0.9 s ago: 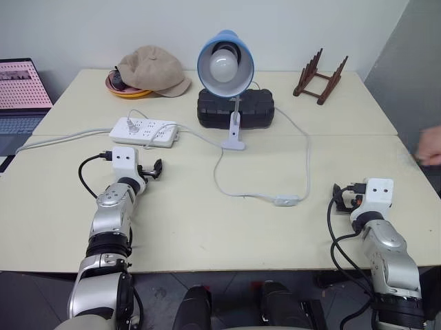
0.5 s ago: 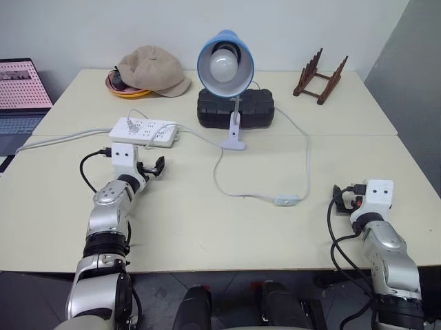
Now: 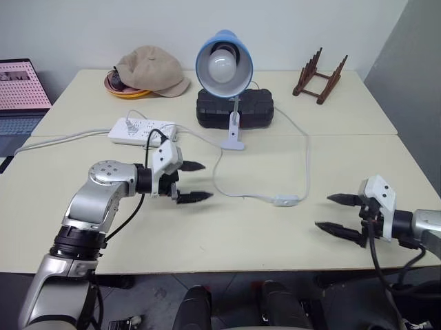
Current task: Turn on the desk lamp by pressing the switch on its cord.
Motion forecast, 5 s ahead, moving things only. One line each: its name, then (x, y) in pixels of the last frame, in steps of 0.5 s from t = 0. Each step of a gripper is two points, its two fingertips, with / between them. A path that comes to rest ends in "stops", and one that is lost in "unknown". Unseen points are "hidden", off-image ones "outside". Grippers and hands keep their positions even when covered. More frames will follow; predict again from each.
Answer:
white inline cord switch: (286, 200) (286, 200) (287, 201) (284, 201) (277, 187) (270, 176) (269, 181) (269, 186) (268, 188) (267, 185) (271, 184)
left gripper: (205, 167)/(214, 195) (223, 183)/(223, 214) (226, 185)/(227, 217) (231, 186)/(232, 219) (232, 195)/(234, 224) (254, 184)/(260, 192) (258, 185)/(264, 191) (263, 186)/(267, 189) (267, 185)/(269, 187) (266, 181)/(269, 181) (242, 167)/(248, 186)
right gripper: (315, 223)/(327, 197) (299, 217)/(307, 190) (295, 214)/(300, 194) (290, 209)/(293, 197) (283, 196)/(285, 190) (276, 189)/(282, 184) (276, 194)/(281, 188) (275, 199)/(280, 193) (273, 202)/(278, 196) (272, 199)/(278, 193) (276, 195)/(280, 188)

